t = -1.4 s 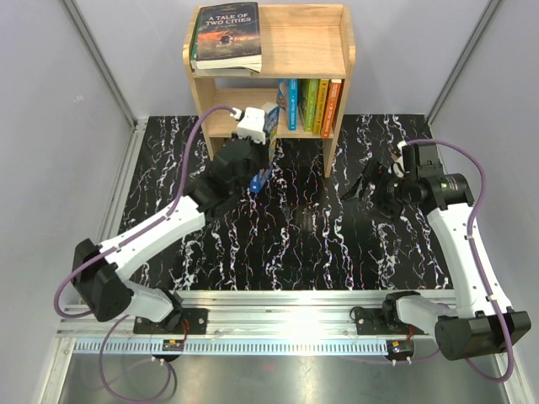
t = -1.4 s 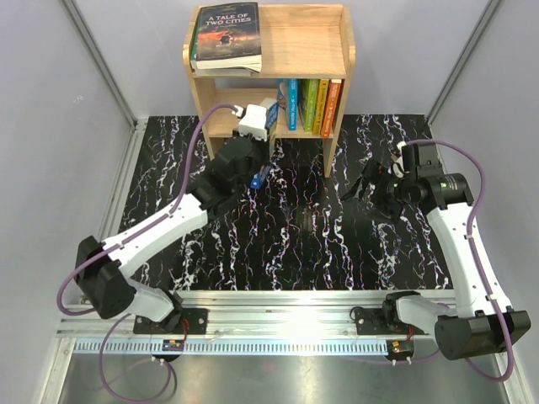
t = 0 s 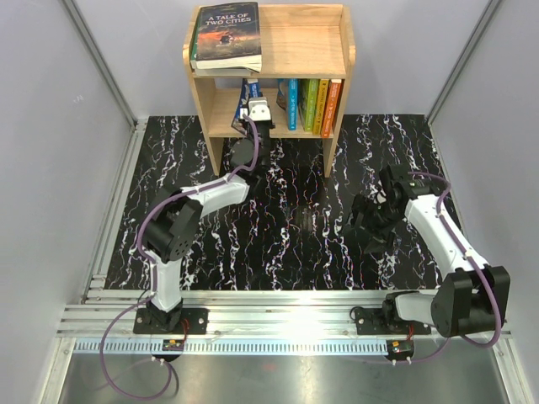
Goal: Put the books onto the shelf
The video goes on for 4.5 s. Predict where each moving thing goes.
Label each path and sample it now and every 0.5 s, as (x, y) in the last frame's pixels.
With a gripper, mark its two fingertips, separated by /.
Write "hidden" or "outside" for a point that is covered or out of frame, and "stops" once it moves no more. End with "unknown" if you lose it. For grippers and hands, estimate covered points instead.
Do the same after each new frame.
dark blue book: (248, 105) (265, 105) (281, 104) (290, 104) stops
light blue book: (288, 103) (293, 103) (299, 103) (305, 103) stops
robot's left gripper: (253, 93)/(259, 93) (265, 90)/(271, 90) (289, 77)/(295, 77) (292, 81)/(301, 81) (293, 106)/(322, 117) (280, 140)/(311, 153) (195, 183)/(228, 185) (158, 204)/(186, 199) (158, 194)/(186, 190) (159, 200)/(187, 197)
robot's right gripper: (340, 236)/(364, 251) (340, 241)/(364, 256) (340, 245)/(364, 260) (340, 244)/(364, 259) (340, 243)/(364, 258) (339, 230)/(362, 245) (345, 183)/(363, 193) (370, 196)/(392, 207) (364, 197)/(386, 210) (351, 195)/(374, 202)

